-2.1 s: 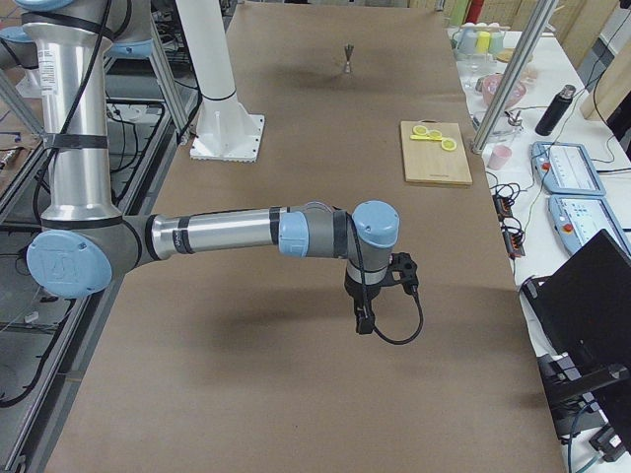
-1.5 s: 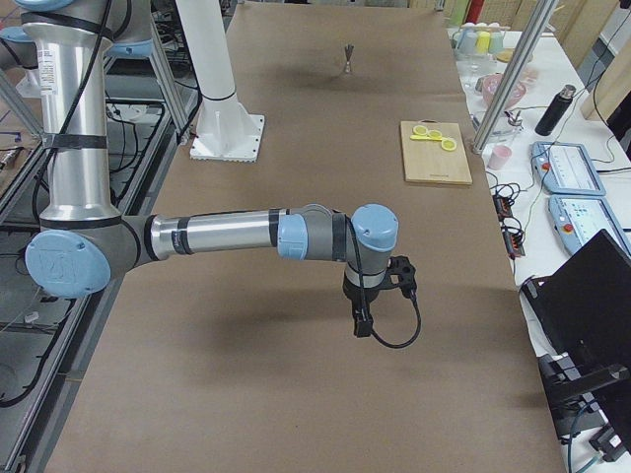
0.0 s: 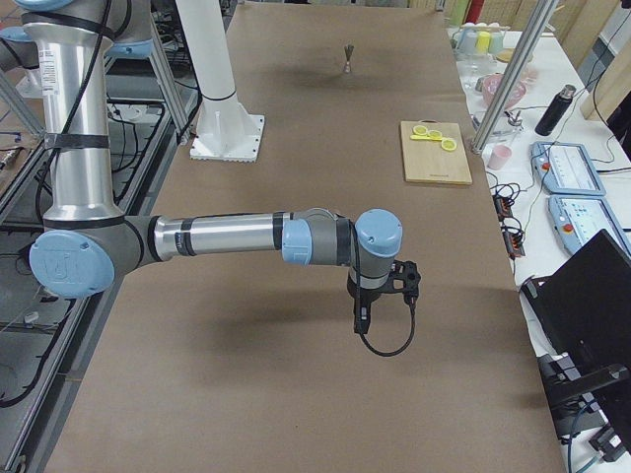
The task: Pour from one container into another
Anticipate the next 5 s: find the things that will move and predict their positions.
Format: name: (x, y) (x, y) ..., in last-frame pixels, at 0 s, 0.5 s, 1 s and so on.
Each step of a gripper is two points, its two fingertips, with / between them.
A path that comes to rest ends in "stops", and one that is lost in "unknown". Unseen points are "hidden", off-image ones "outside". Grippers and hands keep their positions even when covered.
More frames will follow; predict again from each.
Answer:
robot's left gripper: outside/(352, 4) outside/(355, 4) outside/(357, 3) outside/(364, 0) outside outside/(373, 3) (371, 10)/(374, 18) (368, 16)/(373, 24) (363, 22)/(368, 30) (359, 27)/(363, 36) (352, 37)/(354, 47)
robot's right gripper: (359, 294)/(359, 328) (360, 291)/(360, 325) (363, 299)/(365, 333) (364, 298)/(369, 332) (360, 263)/(365, 296) (350, 228)/(356, 257) (340, 209)/(351, 234) (333, 201)/(346, 221) (321, 204)/(333, 226) (319, 209)/(332, 229) (320, 207)/(336, 223)

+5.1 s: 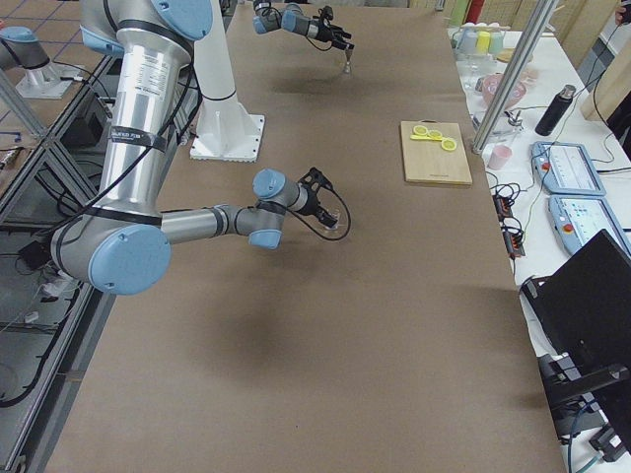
small clear glass cup: (331, 220) (331, 220) (331, 220) (331, 220) (331, 220) (332, 217) (346, 213) (362, 207) (373, 200) (381, 192) (377, 183)
robot's left gripper: (351, 38)/(354, 48) (350, 38)/(352, 48) (350, 42)/(352, 52) (351, 48)/(353, 58) (351, 52)/(353, 61) (351, 55)/(352, 63) (352, 59)/(353, 63) stops
robot's right gripper: (320, 207)/(336, 223) (322, 216)/(337, 231) (324, 214)/(339, 228) (325, 216)/(338, 229) (327, 218)/(337, 228) (329, 217)/(337, 226) (334, 217)/(343, 226) (362, 206)/(373, 216) (370, 198)/(383, 208) (372, 195)/(385, 205) (367, 186)/(381, 195)

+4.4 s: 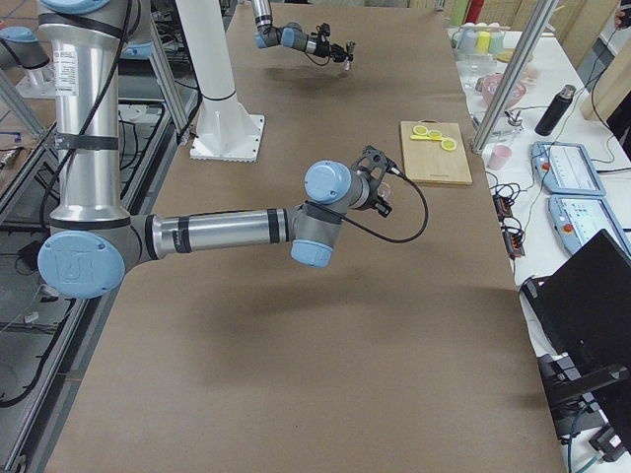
small clear glass cup: (382, 193) (378, 184) (374, 175) hidden hidden hidden hidden hidden hidden hidden (345, 146)
steel double-cone jigger: (349, 56) (346, 62) (343, 67) (338, 80) (333, 100) hidden hidden hidden hidden hidden (352, 144)
robot's left gripper: (353, 58)/(353, 60) (352, 60)/(352, 62) (349, 67)/(348, 69) (342, 84)/(340, 86) (337, 107)/(333, 109) (351, 121)/(346, 123) (361, 133)/(356, 134) (362, 145)/(357, 146) (357, 152)/(351, 153) stops
robot's right gripper: (372, 195)/(385, 205) (368, 188)/(381, 197) (365, 178)/(379, 186) (358, 168)/(372, 176) (349, 161)/(363, 168) (340, 152)/(354, 157) (337, 139)/(351, 144) (342, 137)/(356, 141) (343, 144)/(356, 148) (339, 147)/(352, 151) (336, 147)/(349, 152)

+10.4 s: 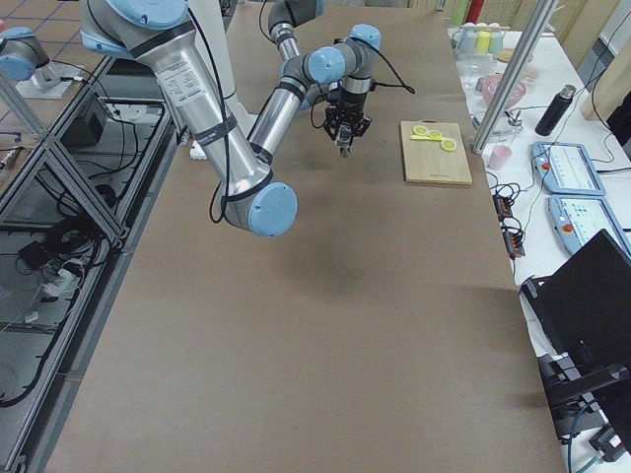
small clear glass cup: (344, 135) (345, 144) (346, 168) (347, 195) (353, 223) (362, 236) (363, 234) (357, 225) (353, 222) stops
steel double-cone jigger: (345, 144) (345, 144) hidden hidden (343, 129) (345, 122) (347, 108) (348, 93) (353, 81) (361, 73) (370, 65)
robot's left gripper: (348, 152)/(343, 153) (348, 151)/(342, 152) (348, 149)/(342, 150) (348, 146)/(342, 147) (347, 140)/(341, 141) (348, 130)/(342, 131) (351, 114)/(345, 116) (351, 98)/(346, 100) (355, 86)/(351, 88) (364, 76)/(360, 78) (376, 68)/(373, 71)
robot's right gripper: (336, 141)/(349, 145) (338, 148)/(352, 152) (337, 165)/(351, 169) (339, 192)/(353, 196) (348, 226)/(362, 231) (356, 239)/(369, 245) (360, 233)/(373, 240) (353, 224)/(365, 230) (348, 220)/(359, 227) (345, 223)/(357, 229) (344, 224)/(355, 230)

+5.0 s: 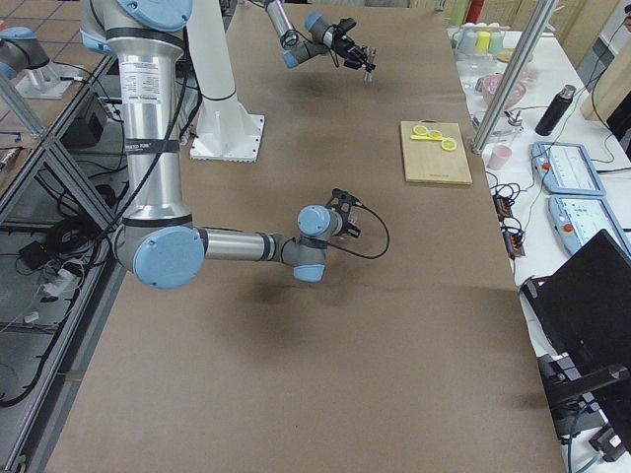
steel double-cone jigger: (370, 65) (380, 61) (383, 57) (385, 54) (386, 51) (386, 48) (385, 49) (384, 51) stops
robot's left gripper: (375, 68)/(372, 71) (385, 63)/(384, 66) (388, 59)/(387, 62) (388, 53)/(388, 56) (389, 52)/(390, 55) (389, 49)/(391, 51) (385, 46)/(387, 48) (382, 50)/(385, 52) (384, 54)/(387, 56) stops
robot's right gripper: (344, 224)/(355, 230) (337, 221)/(359, 232) (336, 224)/(358, 235) (334, 245)/(356, 260) (344, 268)/(363, 291) (347, 263)/(355, 291) (329, 270)/(329, 300) (322, 290)/(316, 322) (324, 295)/(316, 329) (317, 294)/(312, 329) (310, 302)/(311, 337)

